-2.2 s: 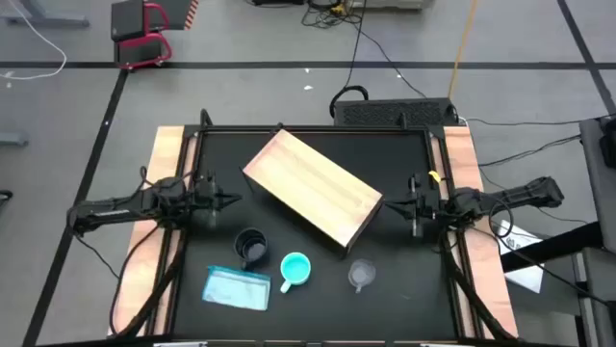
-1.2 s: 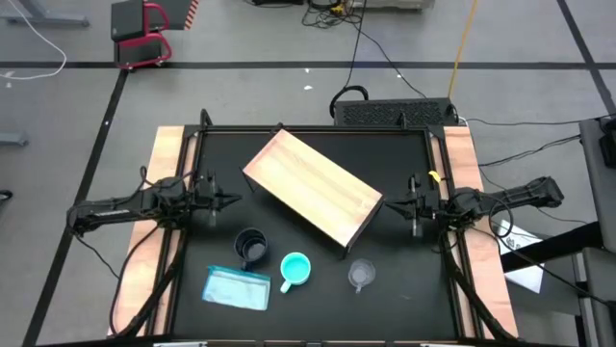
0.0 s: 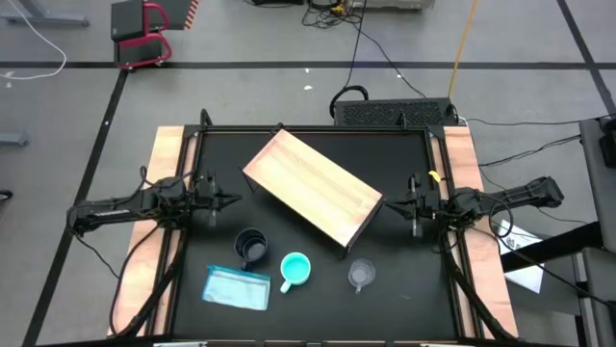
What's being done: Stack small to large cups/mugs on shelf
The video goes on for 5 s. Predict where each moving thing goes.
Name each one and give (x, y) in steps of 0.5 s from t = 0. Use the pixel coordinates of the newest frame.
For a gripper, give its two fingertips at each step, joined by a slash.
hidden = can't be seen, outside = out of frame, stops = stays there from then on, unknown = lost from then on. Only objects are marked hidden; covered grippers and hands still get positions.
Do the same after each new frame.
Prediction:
right gripper: (384, 201)/(384, 204) (384, 201)/(384, 204) (384, 201)/(384, 204) (384, 201)/(384, 204) (384, 201)/(384, 204) (384, 201)/(384, 204) (384, 201)/(384, 204) (386, 204)/(386, 207) (389, 211)/(390, 214) (392, 225)/(393, 228) (389, 238)/(390, 241)

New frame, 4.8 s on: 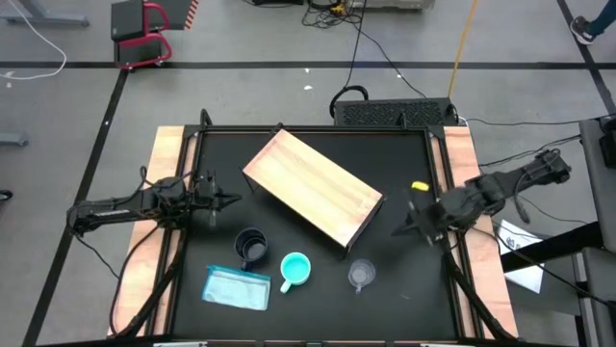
right gripper: (391, 233)/(392, 236) (386, 244)/(387, 247) (380, 255)/(382, 258) (377, 267)/(379, 270) (376, 272)/(379, 279) (368, 263)/(374, 279) (364, 260)/(372, 283) (364, 260)/(373, 283) (362, 261)/(371, 284) stops

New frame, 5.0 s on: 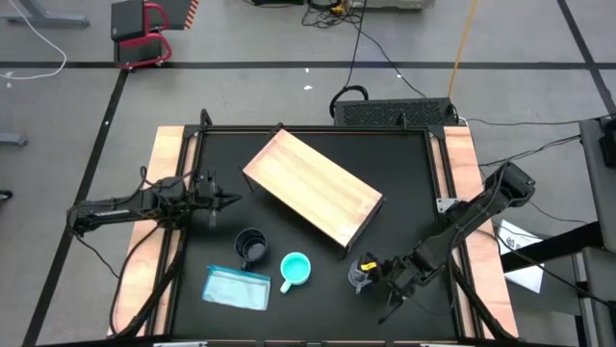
small clear plastic cup: (362, 274) (358, 274) (356, 276) (358, 281) (362, 268) (367, 257) (370, 224) (363, 201) (359, 197) (361, 198) (356, 200)
right gripper: (357, 263)/(367, 285) (358, 266)/(366, 283) (358, 269)/(365, 284) (363, 273)/(368, 291) (367, 258)/(372, 278) (375, 246)/(381, 267) (376, 212)/(381, 233) (367, 192)/(370, 212) (360, 187)/(362, 207) (361, 189)/(363, 209) (354, 191)/(357, 211)

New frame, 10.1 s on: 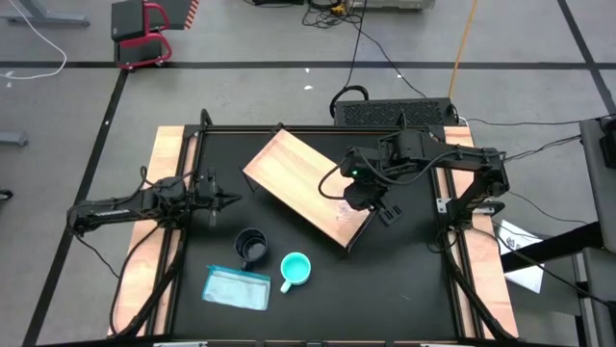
right gripper: (351, 181)/(364, 211) (359, 181)/(371, 210) (384, 183)/(394, 209) (405, 200)/(411, 217) (405, 214)/(408, 220) (400, 221)/(401, 224) (395, 226)/(397, 228) (394, 233)/(395, 236) (393, 235)/(394, 238) (392, 237)/(393, 240) (390, 239)/(391, 242)

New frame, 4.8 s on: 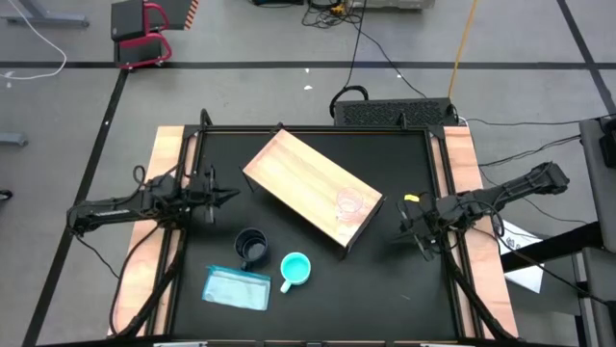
left gripper: (241, 193)/(241, 190) (240, 193)/(240, 190) (240, 199)/(240, 196) (240, 201)/(240, 198) (247, 204)/(247, 201) (261, 216)/(262, 213) (271, 233)/(272, 230) (282, 240)/(283, 237) (299, 250)/(300, 248) (315, 261)/(316, 258) (316, 262)/(317, 259)

